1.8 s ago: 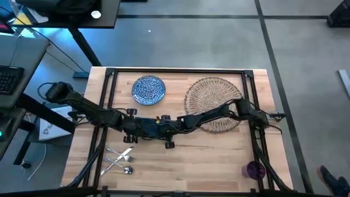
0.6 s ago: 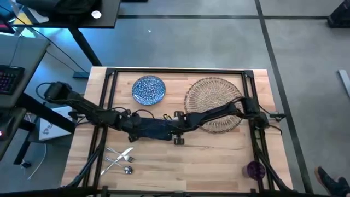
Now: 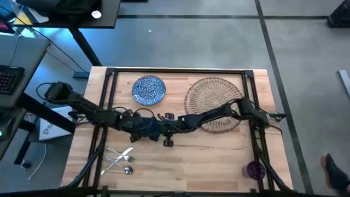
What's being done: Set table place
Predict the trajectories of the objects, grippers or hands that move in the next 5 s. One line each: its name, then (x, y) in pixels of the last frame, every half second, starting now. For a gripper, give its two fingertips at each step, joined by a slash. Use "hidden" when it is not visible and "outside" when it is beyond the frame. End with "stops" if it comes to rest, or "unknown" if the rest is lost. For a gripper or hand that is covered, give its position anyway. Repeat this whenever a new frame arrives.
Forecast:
dark blue napkin: (154, 129) (154, 129) (154, 129) (155, 129) (155, 129) (156, 130) (154, 136) (152, 140) (149, 136) (141, 127) (138, 127)
left gripper: (142, 126)/(142, 129) (143, 126)/(143, 129) (143, 126)/(143, 129) (143, 126)/(143, 129) (143, 126)/(143, 129) (144, 125)/(144, 129) (147, 129)/(148, 131) (144, 137)/(146, 140) (142, 134)/(144, 137) (134, 127)/(137, 129) (132, 126)/(134, 128)
right gripper: (156, 130)/(157, 136) (156, 127)/(157, 133) (157, 126)/(159, 132) (170, 125)/(171, 132) (168, 127)/(170, 133) (168, 128)/(169, 133) (162, 136)/(163, 141) (161, 135)/(162, 140) (160, 134)/(161, 139) (155, 130)/(155, 135) (148, 130)/(149, 136)

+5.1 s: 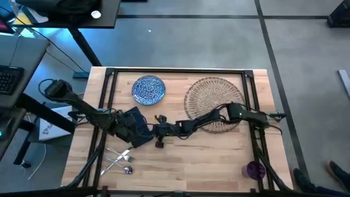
silver fork: (121, 155) (121, 155) (121, 155) (121, 155) (121, 155) (121, 155) hidden hidden hidden (132, 153) (133, 154)
left gripper: (132, 126)/(134, 129) (132, 125)/(133, 129) (135, 122)/(135, 126) (136, 119)/(136, 125) (136, 120)/(135, 129) (128, 135)/(128, 144) (123, 149)/(125, 158) (128, 151)/(132, 157) (130, 150)/(133, 156) (127, 151)/(130, 157) (127, 150)/(129, 157)
right gripper: (147, 131)/(147, 136) (146, 132)/(146, 137) (148, 130)/(148, 135) (148, 130)/(148, 135) (146, 130)/(146, 136) (148, 129)/(148, 135) (148, 131)/(148, 137) (147, 135)/(147, 141) (148, 138)/(148, 144) (149, 141)/(149, 147) (150, 143)/(150, 149)

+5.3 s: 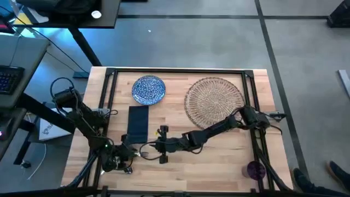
silver fork: (133, 154) (133, 154) (134, 151) (135, 144) (143, 128) (139, 123) stops
left gripper: (127, 150)/(129, 156) (128, 152)/(129, 156) (129, 150)/(130, 152) (131, 145)/(132, 147) (139, 132)/(141, 134) (137, 127)/(140, 128) (137, 129)/(140, 129) (136, 129)/(139, 129) (137, 128)/(140, 128) (136, 127)/(142, 127) (133, 127)/(140, 127)
right gripper: (150, 143)/(150, 149) (150, 143)/(150, 149) (151, 141)/(151, 147) (153, 138)/(153, 144) (155, 135)/(155, 141) (159, 142)/(159, 148) stops

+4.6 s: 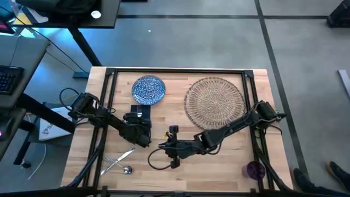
left gripper: (136, 127)/(142, 127) (133, 126)/(140, 127) (129, 126)/(138, 126) (124, 135)/(131, 140) (123, 136)/(130, 142) (122, 138)/(129, 144) (121, 140)/(128, 146) stops
right gripper: (160, 143)/(160, 149) (160, 143)/(160, 149) (160, 143)/(160, 149) (151, 139)/(151, 145) (151, 136)/(151, 142) (151, 132)/(151, 138) (150, 129)/(150, 135) (174, 118)/(175, 125) (193, 107)/(195, 116) (197, 102)/(199, 111) (207, 93)/(209, 100)

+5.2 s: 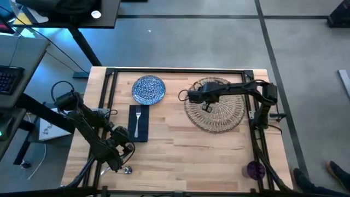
round woven placemat: (214, 105) (209, 108) (196, 118) (184, 130) (183, 129) (183, 123) (182, 123) (180, 122) stops
left gripper: (121, 140)/(127, 146) (123, 139)/(129, 145) (130, 137)/(136, 143) (142, 132)/(148, 138) (145, 126)/(152, 132) (144, 120)/(152, 124) (144, 104)/(152, 107) (143, 99)/(151, 101) (144, 98)/(151, 100) stops
right gripper: (212, 89)/(214, 94) (215, 96)/(217, 99) (209, 107)/(211, 109) (202, 117)/(204, 119) (202, 114)/(203, 116) (200, 105)/(202, 107) (197, 103)/(199, 106) (194, 102)/(196, 104) (193, 101)/(195, 103) (194, 102)/(196, 104) (195, 104)/(198, 106)

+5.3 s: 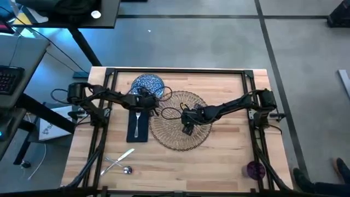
round woven placemat: (180, 120) (180, 120) (179, 120) (179, 120) (179, 120) (179, 122) (181, 124) (183, 125) (185, 122) (186, 120) (187, 117)
blue patterned plate: (148, 88) (146, 87) (144, 85) (145, 85) (150, 90) (166, 104) (174, 115) (180, 122) (184, 120) (185, 117) (187, 114)
left gripper: (144, 99)/(147, 99) (143, 97)/(146, 98) (142, 96)/(144, 96) (143, 96)/(145, 97) (146, 102)/(149, 102) (157, 114)/(160, 115) (163, 124)/(166, 126) (169, 131)/(171, 133) (174, 130)/(176, 132) (175, 126)/(177, 128) (175, 122)/(178, 124)
right gripper: (196, 106)/(199, 108) (196, 106)/(199, 108) (195, 106)/(199, 108) (195, 106)/(199, 108) (197, 104)/(201, 106) (201, 105)/(206, 108) (205, 107)/(210, 109) (208, 112)/(212, 114) (208, 117)/(213, 119) (207, 116)/(211, 118) (205, 115)/(209, 117)

